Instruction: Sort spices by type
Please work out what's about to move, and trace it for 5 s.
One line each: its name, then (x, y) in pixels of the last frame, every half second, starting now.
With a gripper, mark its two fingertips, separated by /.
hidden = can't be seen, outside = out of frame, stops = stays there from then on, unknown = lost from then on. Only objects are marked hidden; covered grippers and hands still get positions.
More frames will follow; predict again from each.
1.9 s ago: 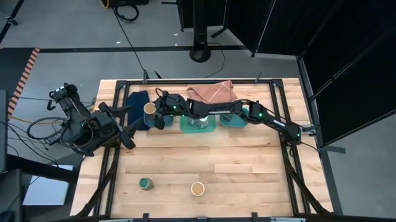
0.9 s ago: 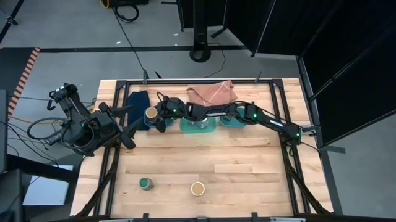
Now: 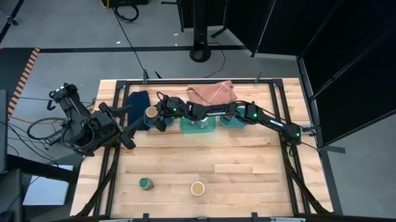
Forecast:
robot's right gripper: (148, 118)/(151, 108) (148, 120)/(150, 109) (147, 119)/(149, 107) (142, 113)/(145, 100) (143, 103)/(146, 89) (152, 94)/(155, 80) (185, 92)/(186, 77) (229, 107)/(229, 93) (274, 86)/(277, 73) (269, 99)/(273, 89) (240, 125)/(241, 117)

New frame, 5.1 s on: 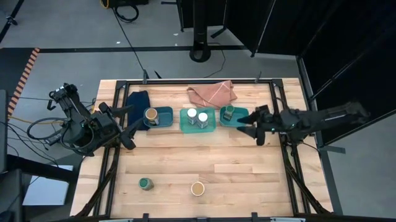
robot's right gripper: (237, 128)/(237, 120) (226, 148)/(222, 139) (208, 167)/(206, 155) (204, 180)/(202, 164) (198, 191)/(197, 174) (199, 192)/(198, 175) (200, 195)/(198, 177) (200, 195)/(197, 177) (194, 199)/(191, 182) (196, 200)/(192, 183) (198, 200)/(193, 183)

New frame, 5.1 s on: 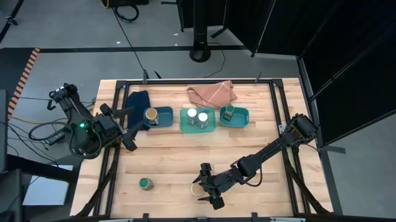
tan-lidded spice can: (197, 188) (197, 188) (197, 188) (197, 188) (197, 188) (198, 188) (198, 188) (197, 186) (191, 178) (184, 158) (177, 136)
robot's right gripper: (198, 200)/(193, 183) (196, 197)/(192, 180) (197, 196)/(193, 180) (197, 196)/(192, 180) (194, 199)/(190, 184) (195, 198)/(191, 185) (195, 197)/(191, 183) (193, 194)/(191, 181) (188, 185)/(187, 172) (174, 168)/(174, 155) (164, 139)/(166, 126)

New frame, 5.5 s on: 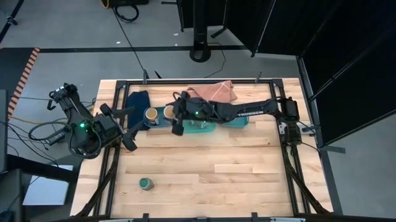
robot's right gripper: (163, 118)/(166, 106) (164, 110)/(168, 98) (159, 112)/(162, 101) (158, 112)/(162, 102) (159, 113)/(162, 103) stops

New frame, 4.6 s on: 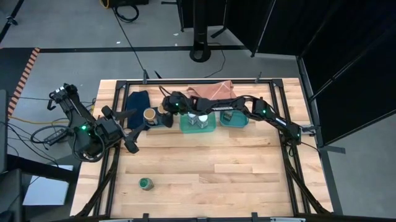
robot's left gripper: (136, 109)/(146, 122) (136, 109)/(146, 122) (136, 109)/(146, 122) (136, 109)/(146, 122) (132, 105)/(141, 116) (124, 105)/(118, 116) (123, 130)/(111, 140) (127, 141)/(121, 147) (130, 135)/(122, 145) stops
robot's right gripper: (158, 114)/(162, 104) (159, 115)/(163, 105) (154, 111)/(158, 99) (153, 108)/(155, 93) (168, 124)/(167, 109) (177, 147)/(173, 132) (159, 167)/(155, 153) (148, 173)/(146, 158) (137, 190)/(134, 173) (140, 190)/(137, 172) (141, 191)/(138, 174)

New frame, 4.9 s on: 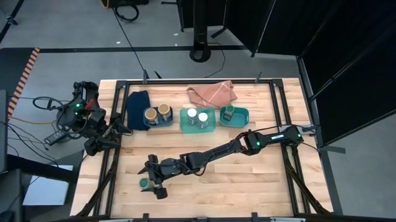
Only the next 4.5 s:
green-lidded spice jar: (146, 184) (146, 184) (146, 184) (146, 184) (146, 184) (145, 183) (145, 182) (143, 176) (145, 173) (149, 171)
robot's left gripper: (132, 133)/(121, 146) (132, 132)/(121, 146) (132, 132)/(121, 146) (132, 132)/(121, 146) (132, 132)/(122, 146) (133, 127)/(125, 139) (105, 162)/(82, 173) (108, 172)/(86, 179) (114, 173)/(93, 181) (125, 168)/(105, 177)
robot's right gripper: (141, 191)/(138, 174) (142, 191)/(138, 175) (143, 194)/(139, 178) (143, 191)/(140, 177) (142, 189)/(140, 180) (142, 187)/(141, 177) (140, 184)/(140, 175) (139, 178)/(140, 169) (140, 175)/(140, 166) (146, 176)/(145, 167)

